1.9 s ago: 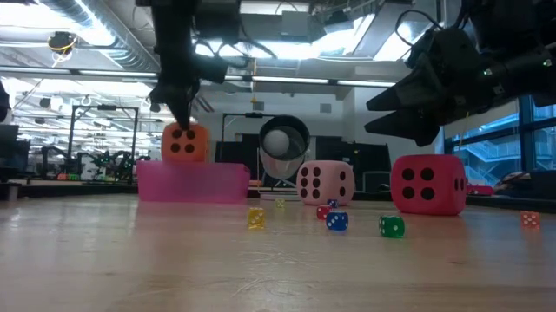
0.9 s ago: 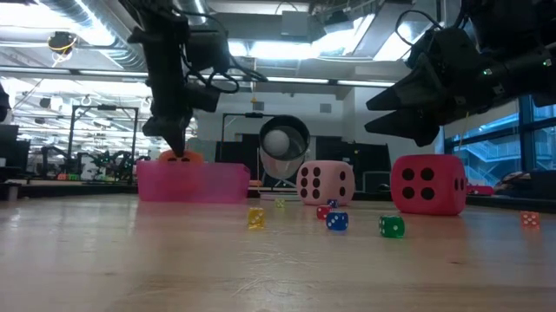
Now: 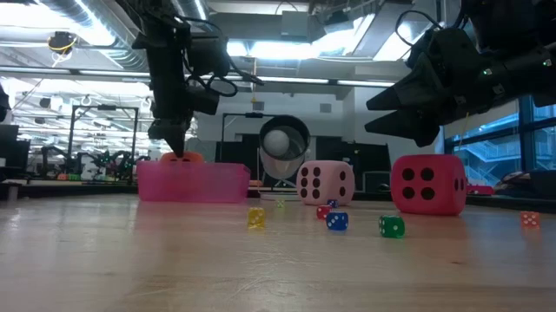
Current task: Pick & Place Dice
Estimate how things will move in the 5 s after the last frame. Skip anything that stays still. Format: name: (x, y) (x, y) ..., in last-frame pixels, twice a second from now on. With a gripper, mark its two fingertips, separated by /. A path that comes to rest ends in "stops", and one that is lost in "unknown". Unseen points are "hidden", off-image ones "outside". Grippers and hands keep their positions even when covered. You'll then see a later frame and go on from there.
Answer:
robot's left gripper: (178, 150)/(178, 150) (178, 151)/(178, 155) (186, 132)/(186, 139) (193, 133)/(192, 135) (191, 156)/(191, 156) (191, 163)/(191, 163) (190, 161)/(190, 161) (192, 163)/(192, 163) (202, 133)/(202, 133) (220, 63)/(220, 63) outside
robot's right gripper: (367, 107)/(364, 128) (367, 107)/(364, 128) (367, 107)/(364, 129) (367, 108)/(364, 129) (367, 108)/(365, 129) (367, 108)/(365, 129) (367, 108)/(365, 129) (367, 108)/(365, 129) (367, 108)/(365, 129) (366, 105)/(364, 126) (363, 62)/(354, 90)

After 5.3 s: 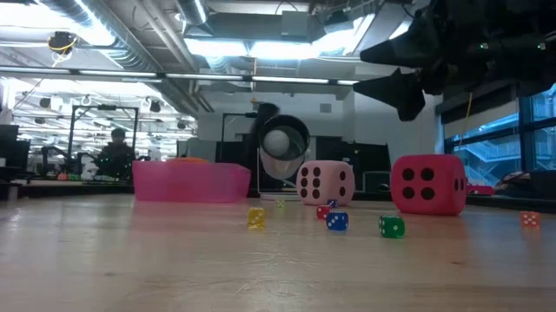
small yellow die: (255, 218) (255, 218) (255, 218) (255, 218) (255, 218) (255, 218) (256, 218) (256, 218) (256, 218) (258, 218) (270, 187)
robot's left gripper: outside outside outside (214, 69)/(209, 57) (230, 134)/(225, 125) (270, 176)/(266, 171) (269, 202)/(266, 201) (265, 207)/(263, 208) (265, 207)/(263, 208) (264, 207)/(263, 208) (271, 197)/(271, 197)
robot's right gripper: (361, 57)/(353, 87) (361, 57)/(353, 87) (360, 40)/(352, 73) (360, 47)/(352, 78) (361, 59)/(353, 87) (362, 70)/(354, 96) stops

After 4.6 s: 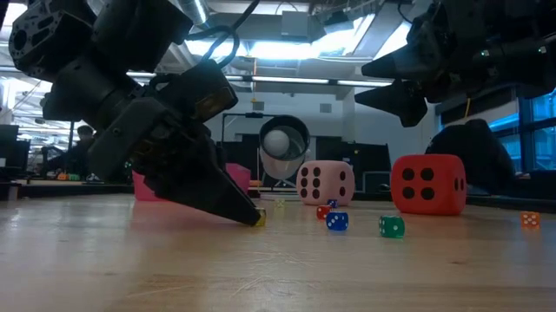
small yellow die: (258, 218) (273, 179) (272, 120) (265, 91) (264, 88) (263, 90) (265, 86) (266, 85) (266, 84) (268, 81) (255, 62)
robot's left gripper: (264, 207)/(263, 208) (275, 188)/(275, 188) (270, 95)/(270, 95) (266, 84)/(267, 85) (264, 82)/(264, 83) (264, 81)/(264, 82) (265, 78)/(265, 79) (267, 77)/(267, 78) (267, 77)/(267, 78) (262, 62)/(263, 68) (216, 19)/(216, 13)
robot's right gripper: (362, 72)/(355, 98) (362, 71)/(355, 99) (355, 61)/(350, 94) (292, 50)/(291, 89) (265, 54)/(265, 94) (265, 53)/(264, 94) (265, 58)/(265, 89) (265, 67)/(265, 84) (265, 76)/(265, 83) (266, 76)/(266, 82) (254, 53)/(253, 60)

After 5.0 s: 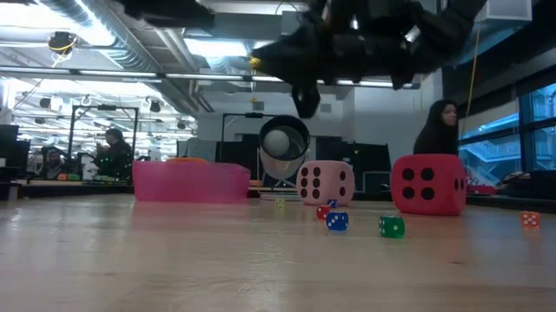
small yellow die: (255, 62) (239, 64) (234, 43) (231, 34) (234, 43) (232, 48) (234, 52) (235, 75) (239, 172) (256, 200) (256, 200)
robot's left gripper: (216, 19)/(216, 13) (186, 41)/(185, 29) (193, 59)/(189, 43) (217, 53)/(212, 34) (246, 52)/(240, 33) (244, 46)/(240, 31) (243, 40)/(240, 32) (240, 31)/(240, 28) (240, 29)/(240, 28) (241, 29)/(240, 27) (244, 38)/(239, 28)
robot's right gripper: (254, 53)/(253, 60) (240, 61)/(241, 63) (236, 43)/(238, 43) (232, 33)/(233, 33) (235, 42)/(236, 41) (234, 50)/(235, 48) (236, 51)/(237, 49) (237, 55)/(239, 52) (236, 54)/(239, 51) (238, 56)/(242, 53) (275, 94)/(282, 87)

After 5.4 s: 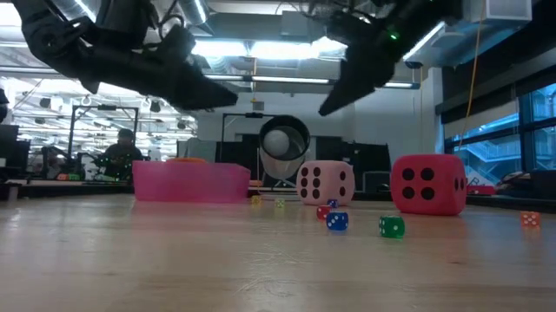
small red die: (324, 212) (324, 212) (324, 212) (324, 212) (324, 212) (324, 212) (324, 212) (328, 150) (316, 91) (300, 75) (287, 68)
robot's left gripper: (237, 90)/(237, 84) (241, 104)/(239, 98) (247, 128)/(243, 123) (247, 127)/(244, 120) (247, 127)/(244, 120) (246, 127)/(244, 120) (246, 127)/(244, 120) (260, 93)/(259, 80) (265, 66)/(263, 38) (273, 66)/(272, 32) (297, 57)/(295, 21)
robot's right gripper: (320, 113)/(323, 111) (326, 109)/(325, 125) (322, 157)/(319, 165) (318, 210)/(313, 206) (324, 222)/(319, 215) (324, 222)/(321, 217) (323, 220)/(322, 219) (319, 162)/(318, 162) (316, 86)/(315, 85) (293, 65)/(293, 63) (285, 70)/(286, 69)

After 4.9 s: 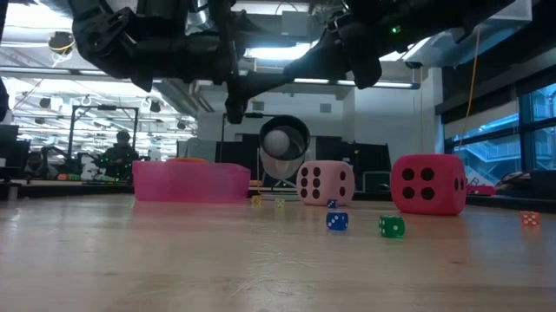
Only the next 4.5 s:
small red die: (288, 68) (287, 68) (287, 68) (288, 68) (281, 73) (275, 78) (218, 79) (188, 117) (179, 152) hidden
robot's left gripper: (297, 54)/(295, 17) (297, 55)/(295, 22) (296, 47)/(296, 34) (296, 45)/(296, 42) (296, 49)/(296, 46) (281, 55)/(281, 53) (221, 63)/(221, 62) (188, 108)/(188, 108) (177, 145)/(178, 144) (191, 165)/(192, 164)
robot's right gripper: (286, 73)/(286, 71) (284, 69)/(284, 67) (284, 69)/(284, 67) (284, 69)/(284, 66) (282, 66)/(283, 63) (297, 50)/(300, 49) (337, 22)/(340, 30) (391, 33)/(390, 52) (401, 46)/(396, 65) (400, 53)/(395, 70)

